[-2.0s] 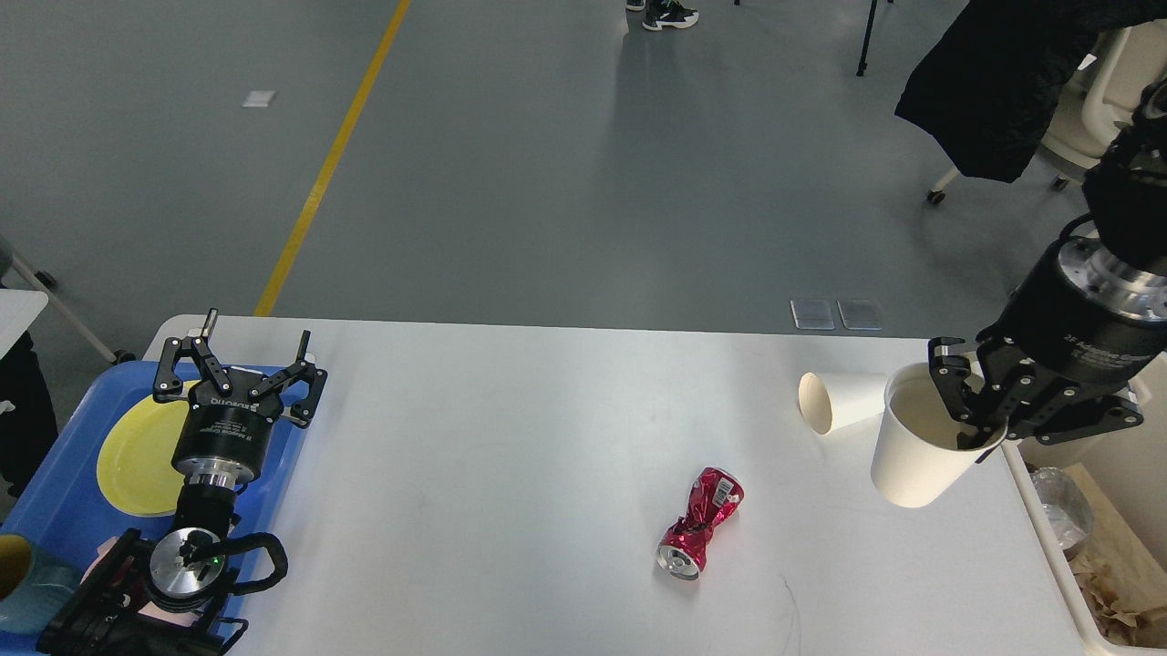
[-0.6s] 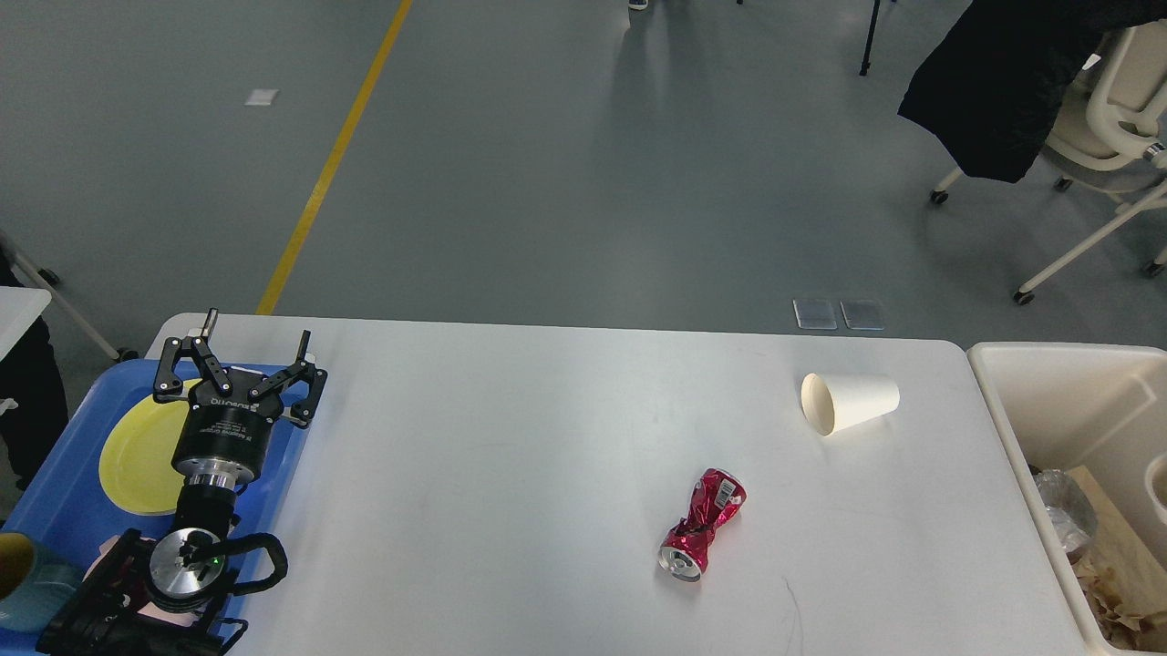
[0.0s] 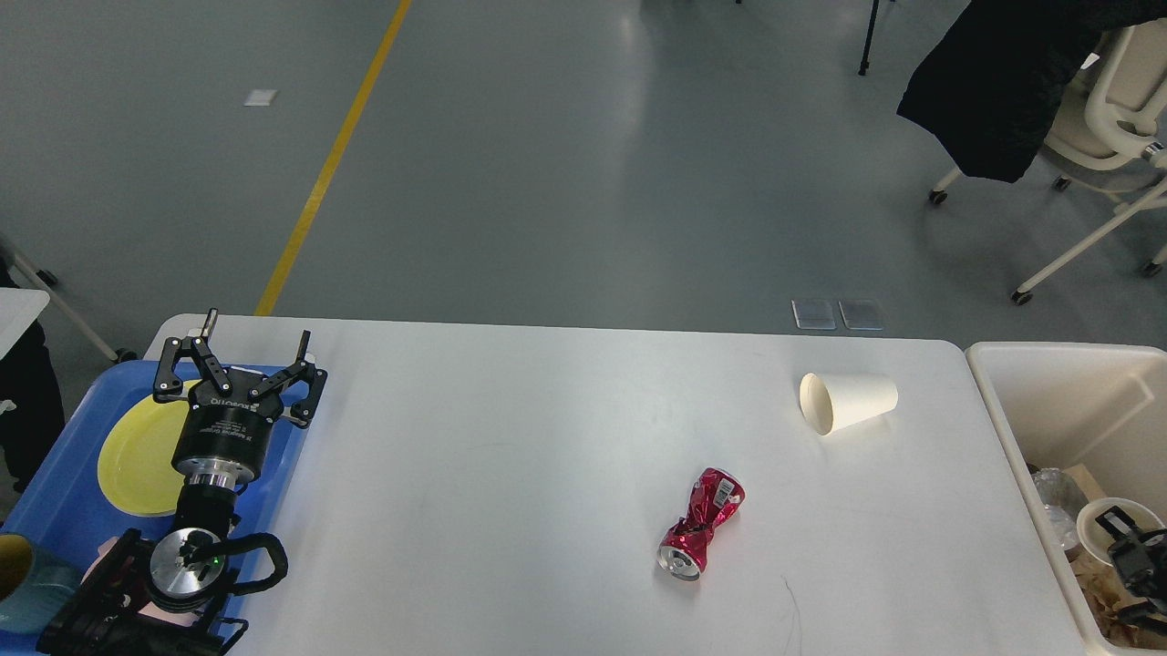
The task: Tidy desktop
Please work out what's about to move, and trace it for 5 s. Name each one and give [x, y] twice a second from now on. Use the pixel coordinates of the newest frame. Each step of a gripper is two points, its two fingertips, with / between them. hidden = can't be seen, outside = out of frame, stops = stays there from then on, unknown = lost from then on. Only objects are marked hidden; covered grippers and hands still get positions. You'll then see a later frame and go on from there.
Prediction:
white paper cup: [1112, 534] [1095, 553] [1090, 594] stops
robot's right gripper: [1128, 540]/[1163, 572] [1120, 512]/outside [1094, 427]/outside [940, 335]/[1040, 340] [866, 326]/[978, 339] [850, 330]/[951, 353] [843, 339]/[889, 400] [818, 364]/[844, 426] [823, 362]/[849, 423] [837, 372]/[859, 434] [829, 366]/[848, 424]

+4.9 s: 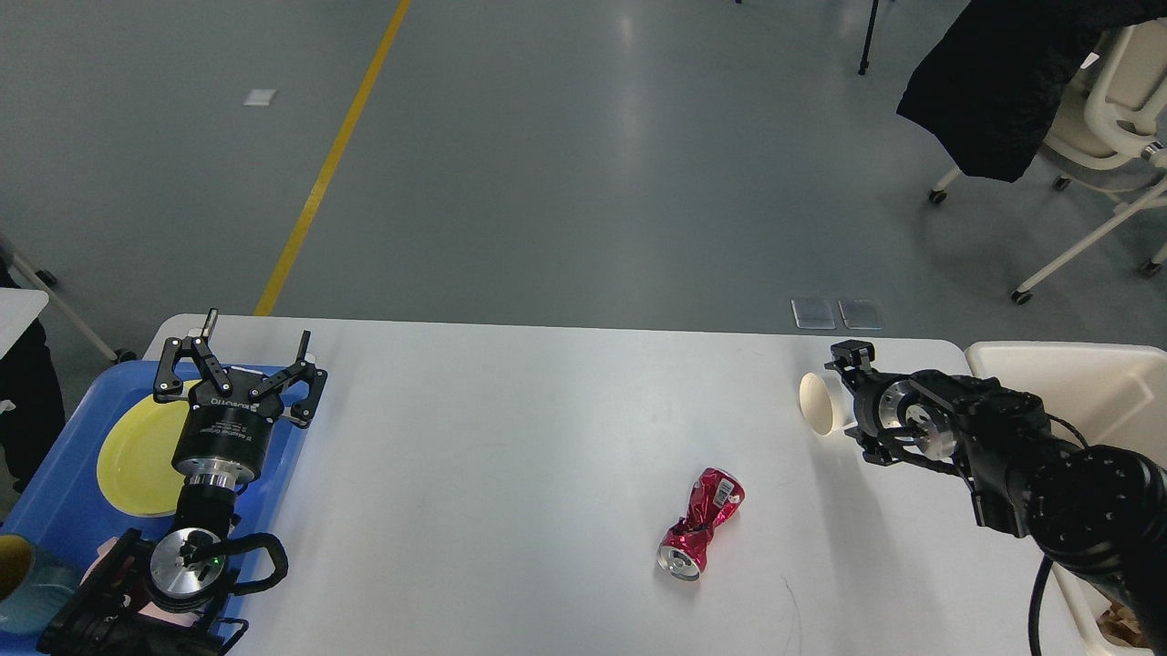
white paper cup: [848, 401] [846, 403] [844, 405] [850, 395] [900, 375] [974, 384] [1054, 398] [1107, 474] [1147, 539] hidden hidden
robot's right gripper: [831, 365]/[850, 424] [831, 372]/[850, 430] [832, 404]/[832, 404] [855, 396]/[855, 396] [907, 356]/[907, 356] [993, 416]/[993, 416] [1085, 394]/[1085, 394] outside outside [1116, 529]/outside [1105, 516]/outside

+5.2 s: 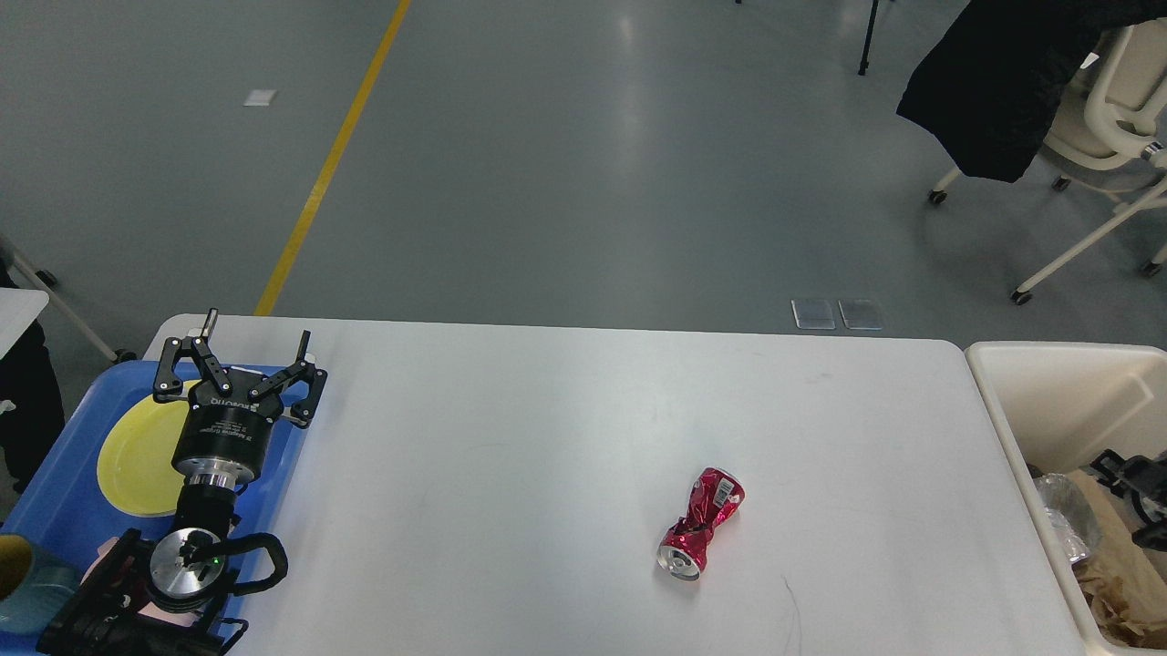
crushed red can: [700, 523] [700, 523] [700, 523] [700, 523] [700, 523] [700, 523] [704, 530] [748, 515] [876, 465] [960, 427] [1053, 413]
robot's right gripper: [1112, 485]/outside [1018, 368]/[1121, 382] [901, 385]/[1018, 381] [834, 409]/[934, 436] [691, 486]/[765, 525] [661, 492]/[723, 533] [698, 524]/[706, 529] [704, 522]/[704, 522] [821, 468]/[821, 468] [902, 418]/[902, 418] [1038, 390]/[1038, 390]

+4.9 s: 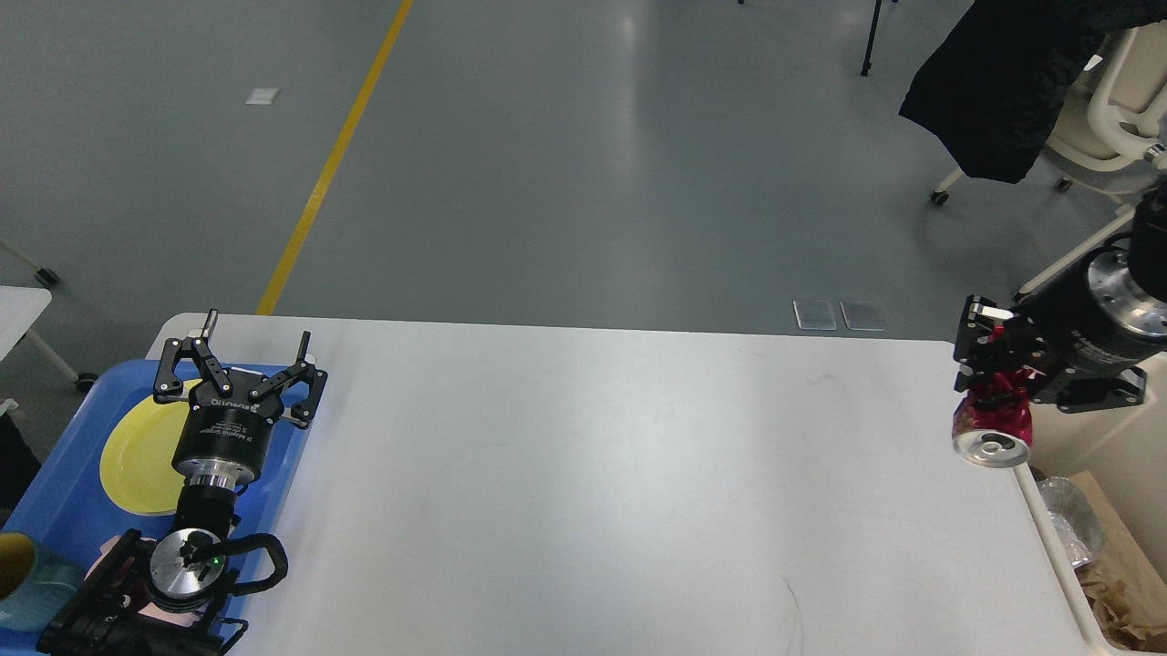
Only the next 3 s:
crushed red can: [994, 406] [1152, 425] [1127, 536] [1105, 546] [1074, 560] [1078, 565] hidden
robot's right gripper: [966, 396]/[966, 396] outside outside [1116, 505]/outside [1117, 448]/[1156, 517] [1044, 275]/[992, 334] [990, 282]/[917, 320]

